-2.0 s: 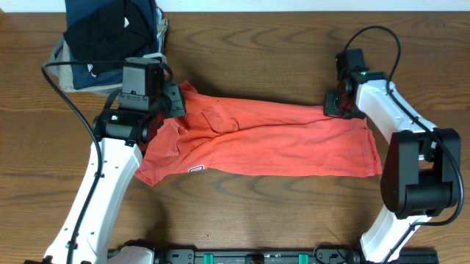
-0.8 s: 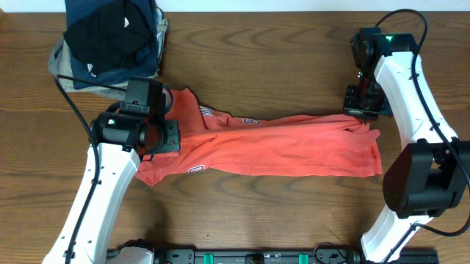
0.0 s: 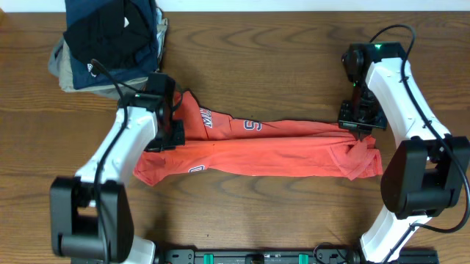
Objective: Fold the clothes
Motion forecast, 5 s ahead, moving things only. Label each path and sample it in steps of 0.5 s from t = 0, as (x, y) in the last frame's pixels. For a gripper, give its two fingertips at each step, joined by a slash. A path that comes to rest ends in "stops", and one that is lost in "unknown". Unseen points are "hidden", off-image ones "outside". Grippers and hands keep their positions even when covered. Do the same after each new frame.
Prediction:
red T-shirt: (248, 144) (245, 145) (241, 146) (239, 146) (239, 146) (239, 146) (239, 146) (239, 146) (244, 144) stops
robot's left gripper: (168, 145)/(169, 145) (145, 157)/(149, 156) (141, 159)/(150, 156) (162, 137)/(164, 137) (176, 136)/(177, 136) (173, 142)/(174, 142) (159, 142)/(160, 142) (145, 143)/(145, 143) (136, 144)/(136, 144) (182, 131)/(182, 130) (189, 142)/(190, 142)
robot's right gripper: (359, 140)/(359, 140) (346, 156)/(365, 159) (334, 148)/(350, 151) (308, 147)/(325, 149) (318, 150)/(342, 153) (327, 158)/(343, 161) (338, 157)/(338, 157) (350, 152)/(350, 152) (356, 137)/(372, 142) (345, 129)/(349, 130) (330, 147)/(339, 149)

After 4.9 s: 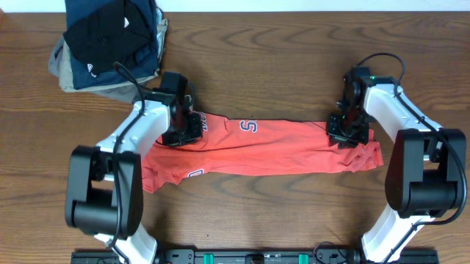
robot's left gripper: (194, 140)/(195, 140) (173, 145)/(173, 145) (158, 146)/(159, 146) (133, 137)/(142, 132) (123, 147)/(151, 132) (123, 147)/(151, 132) (123, 147)/(151, 132) (123, 147)/(151, 133) (123, 147)/(151, 132) (124, 150)/(152, 135) (125, 152)/(153, 137)
robot's right gripper: (330, 145)/(338, 147) (344, 148)/(344, 148) (344, 141)/(351, 143) (357, 110)/(391, 125) (372, 128)/(398, 150) (354, 140)/(371, 155) (355, 156)/(355, 156) (369, 156)/(370, 156) (379, 134)/(379, 134) (331, 126)/(331, 126) (305, 131)/(306, 131)

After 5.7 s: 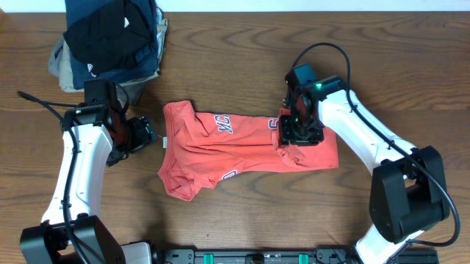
robot's left gripper: (125, 152)/(153, 137) (125, 151)/(153, 136) (125, 150)/(153, 136) (125, 150)/(153, 135) (125, 150)/(153, 135) (125, 150)/(153, 135) (125, 150)/(153, 135) (125, 150)/(153, 135) (125, 150)/(153, 135) (128, 146)/(156, 132) (134, 145)/(161, 132)
robot's right gripper: (280, 143)/(296, 144) (302, 131)/(310, 132) (283, 136)/(289, 137) (276, 141)/(277, 142) (278, 117)/(290, 119) (272, 126)/(273, 127) (287, 123)/(295, 125) (273, 148)/(281, 148) (280, 163)/(280, 163) (297, 118)/(329, 127) (357, 110)/(387, 130)

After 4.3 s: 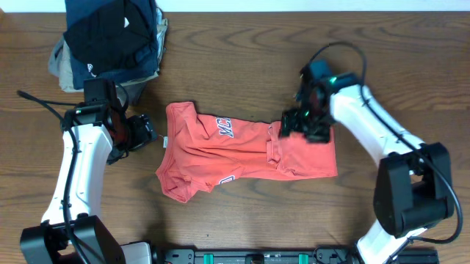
red T-shirt: (241, 150) (241, 150) (241, 150) (241, 150) (241, 150) (241, 150) (241, 150) (241, 150) (239, 153) (234, 156) (225, 153)
robot's left gripper: (125, 150)/(153, 135) (130, 142)/(157, 128) (136, 143)/(162, 130) (132, 141)/(155, 126) (140, 144)/(164, 130) (141, 144)/(164, 130) (148, 146)/(170, 132) (173, 144)/(195, 135) (191, 147)/(206, 142) (195, 151)/(197, 151) (166, 147)/(168, 146)
robot's right gripper: (280, 134)/(309, 140) (336, 107)/(367, 122) (366, 111)/(395, 132) stops

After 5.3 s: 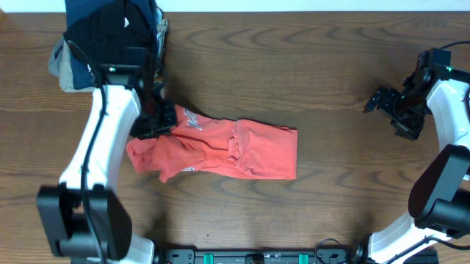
red T-shirt: (215, 146) (245, 150) (256, 155) (261, 156) (267, 160) (274, 161) (280, 160) stops
robot's left gripper: (169, 132)/(171, 132) (229, 132)/(230, 132) (258, 142)/(259, 142) (265, 144)/(270, 144) (273, 149)/(276, 150) (269, 147)/(271, 148) (290, 151)/(293, 151) (291, 159)/(300, 161) (288, 157)/(306, 162) (307, 166)/(324, 173) (289, 154)/(310, 164)

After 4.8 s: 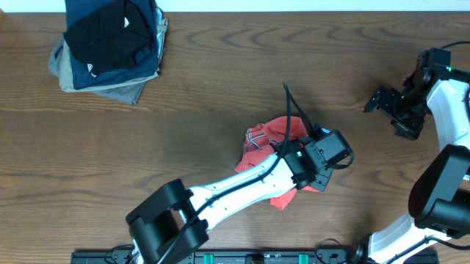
robot's left gripper: (305, 166)/(323, 174) (230, 129)/(265, 136) (231, 141)/(264, 151) (245, 153)/(272, 165) (262, 164)/(271, 169) (284, 167)/(291, 171) (310, 177)/(318, 182) (312, 178)/(328, 189) (302, 158)/(322, 170) (244, 129)/(274, 127) (263, 136)/(290, 134)

